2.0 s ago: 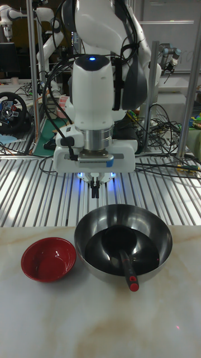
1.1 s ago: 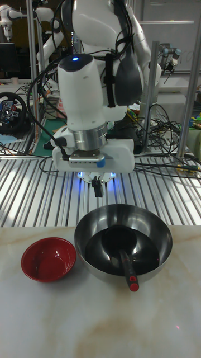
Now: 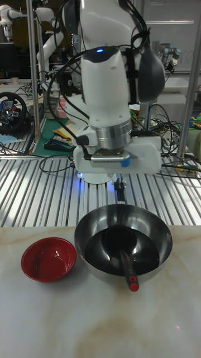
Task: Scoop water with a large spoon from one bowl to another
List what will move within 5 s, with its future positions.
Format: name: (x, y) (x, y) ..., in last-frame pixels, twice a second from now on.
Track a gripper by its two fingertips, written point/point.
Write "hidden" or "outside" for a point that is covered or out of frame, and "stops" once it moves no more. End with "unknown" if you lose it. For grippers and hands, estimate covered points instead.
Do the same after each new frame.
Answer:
robot gripper: (119, 201)/(123, 201) (123, 201)/(127, 201) (124, 202)/(128, 202) (124, 203)/(129, 203) (126, 215)/(130, 215) (128, 227)/(132, 227) (128, 234)/(132, 235) (127, 239)/(131, 239) (126, 244)/(131, 244) (125, 250)/(130, 250) (124, 255)/(128, 256)

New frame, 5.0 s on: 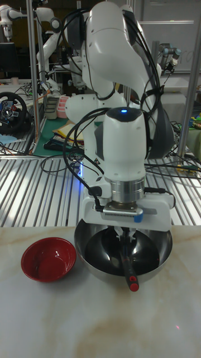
robot gripper: (124, 255)/(128, 256) (124, 256)/(129, 256) (124, 256)/(129, 257) (125, 257)/(129, 257) (125, 257)/(130, 257) (126, 259)/(131, 260) (127, 261)/(132, 262) (128, 264)/(133, 264) (128, 264)/(133, 264) (125, 264)/(136, 265) (120, 263)/(143, 266)

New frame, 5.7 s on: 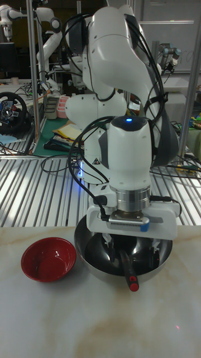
robot gripper: (112, 262)/(151, 267) (113, 269)/(153, 274) (114, 273)/(153, 279) (114, 276)/(153, 282) (116, 278)/(152, 283) (118, 279)/(150, 284) (120, 281)/(149, 285) (122, 282)/(147, 286) (124, 284)/(146, 287) (126, 286)/(144, 288) (127, 285)/(143, 287)

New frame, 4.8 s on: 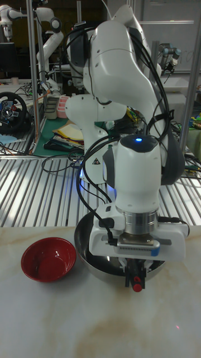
large black spoon with red-tipped handle: (125, 254) (122, 253) (119, 252) (116, 249) (117, 248) (119, 248) (122, 246) (121, 242) (119, 239) (117, 236) (116, 234)
robot gripper: (127, 287)/(143, 288) (126, 283)/(143, 285) (125, 280)/(142, 282) (122, 277)/(140, 279) (120, 276)/(138, 278) (118, 275)/(136, 276) (115, 272)/(133, 273) (113, 268)/(131, 269) (111, 264)/(129, 266) (108, 261)/(126, 263) (106, 259)/(124, 260)

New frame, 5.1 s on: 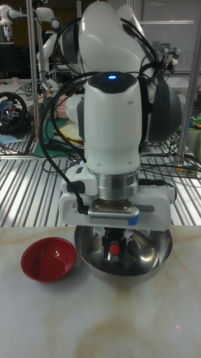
large black spoon with red-tipped handle: (115, 233) (120, 237) (125, 241) (129, 244) (128, 245) (128, 244) (128, 243) (123, 233) (113, 224) (100, 222) (87, 219)
robot gripper: (106, 258)/(123, 260) (107, 259)/(125, 260) (108, 259)/(127, 261) (109, 260)/(128, 261) (109, 260)/(128, 261) (108, 259)/(127, 260) (107, 258)/(127, 259) (100, 243)/(119, 245) (88, 231)/(107, 232) (73, 227)/(93, 228) (59, 224)/(78, 225)

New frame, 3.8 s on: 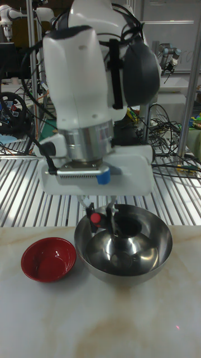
large black spoon with red-tipped handle: (118, 225) (105, 223) (92, 220) (81, 219) (73, 220) (64, 221) (60, 222) (60, 223) (61, 223) (62, 223) (62, 224)
robot gripper: (94, 232)/(113, 234) (79, 229)/(99, 230) (64, 225)/(84, 226) (52, 224)/(71, 225) (43, 226)/(62, 227) (34, 228)/(53, 229) (30, 229)/(49, 229) (29, 229)/(47, 229) (28, 229)/(47, 230) (28, 229)/(46, 231) (28, 229)/(46, 231)

